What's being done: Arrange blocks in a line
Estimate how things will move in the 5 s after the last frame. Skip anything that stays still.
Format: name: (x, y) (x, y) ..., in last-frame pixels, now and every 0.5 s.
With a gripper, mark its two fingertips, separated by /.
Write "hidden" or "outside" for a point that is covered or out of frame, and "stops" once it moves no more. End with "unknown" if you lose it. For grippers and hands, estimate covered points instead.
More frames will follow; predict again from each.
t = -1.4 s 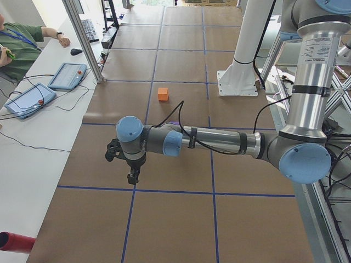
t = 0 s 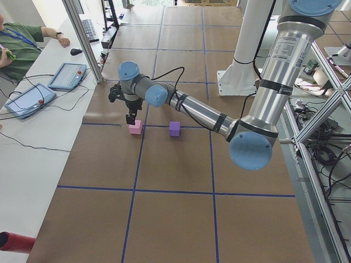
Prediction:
orange cube: hidden (163, 94) (163, 94) (163, 94) (163, 94) (162, 95) (160, 102) (157, 114) (155, 125) stops
robot's left gripper: (133, 125)/(140, 111) (149, 101)/(151, 89) (156, 96)/(156, 85) (158, 97)/(159, 87) (162, 100)/(162, 90) (163, 99)/(163, 93) (159, 105)/(159, 99) (154, 123)/(155, 116) (154, 130)/(155, 123) (154, 131)/(156, 124) (148, 130)/(151, 119)

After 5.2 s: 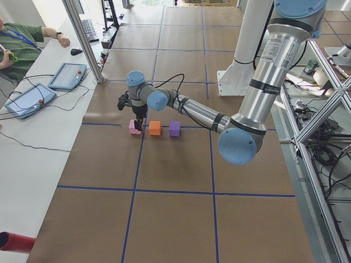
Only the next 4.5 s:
robot's left gripper: (140, 131)/(145, 119) (124, 164)/(135, 149) (134, 191)/(145, 174) (141, 189)/(148, 170) stops

